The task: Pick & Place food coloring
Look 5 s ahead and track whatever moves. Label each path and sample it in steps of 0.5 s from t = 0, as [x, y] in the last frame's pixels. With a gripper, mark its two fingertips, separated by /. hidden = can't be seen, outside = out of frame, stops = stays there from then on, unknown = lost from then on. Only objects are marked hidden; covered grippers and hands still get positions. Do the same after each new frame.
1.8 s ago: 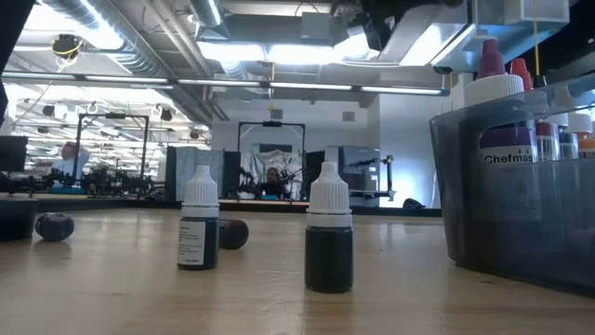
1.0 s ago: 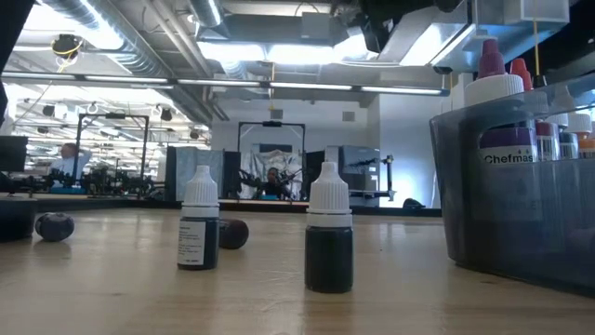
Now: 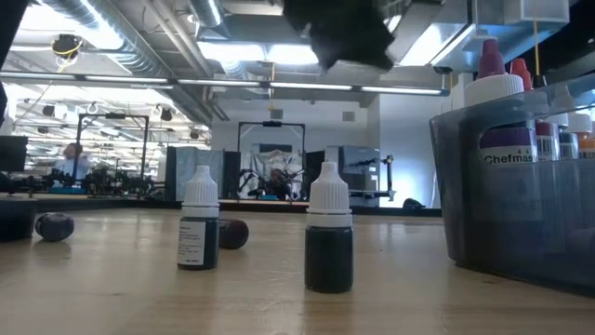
dark red food coloring bottle: [226, 234] [226, 234] [226, 234] [226, 234] [227, 234] [228, 234] [252, 212] hidden hidden hidden hidden
robot's left gripper: [389, 67]/[388, 45] [379, 76]/[379, 54] [368, 85]/[371, 60] [346, 96]/[347, 59] [253, 149]/[239, 142] [227, 231]/[208, 235] [226, 241]/[217, 244] [377, 110]/[376, 109] outside outside outside

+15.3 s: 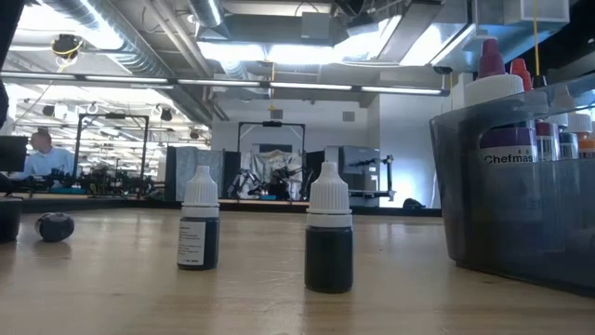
translucent gray plastic bin: [522, 190] [522, 190] [522, 190] [522, 190] [519, 189] [511, 188] stops
large purple Chefmaster bottle: [507, 163] [507, 163] [507, 163] [507, 163] [501, 163] [480, 163] [469, 163] stops
robot's left gripper: outside outside outside outside outside outside outside outside [311, 34]/outside [265, 150]/[225, 119] [224, 200]/[177, 183]

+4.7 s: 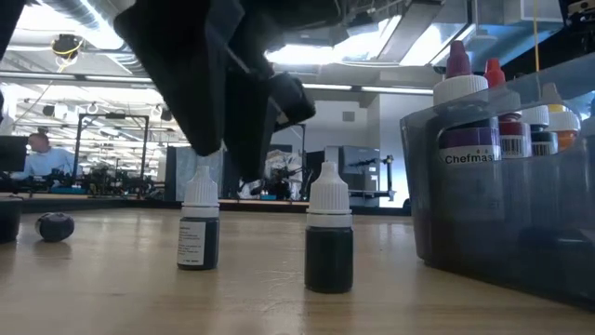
small white-capped labeled dropper bottle: [199, 221] [208, 221] [210, 221] [216, 219] [233, 207] [314, 149] hidden hidden hidden hidden hidden
robot's left gripper: [249, 178]/[210, 153] [240, 201]/[201, 187] [254, 195]/[219, 179] [225, 226]/[195, 222] [239, 215]/[222, 214] [382, 71]/[382, 64] outside outside [562, 2]/outside [557, 18]/[566, 4] [550, 27]/[558, 15]

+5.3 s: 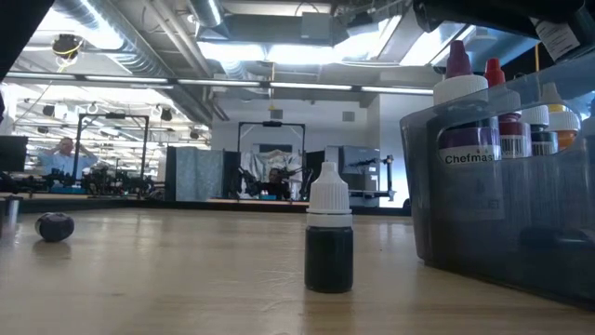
large purple Chefmaster bottle: [469, 163] [469, 163] [469, 163] [469, 163] [469, 163] [469, 163] [469, 163] [469, 163] [450, 165] [466, 163] [467, 162]
robot's left gripper: [552, 26]/[561, 13] [572, 12]/outside [581, 3]/outside outside outside outside outside [508, 14]/outside [423, 77]/[428, 63] [376, 85]/[379, 61] [353, 85]/[357, 59]
robot's right gripper: outside outside/[542, 20] outside/[555, 24] outside/[565, 18] outside/[581, 14] outside outside outside outside outside outside

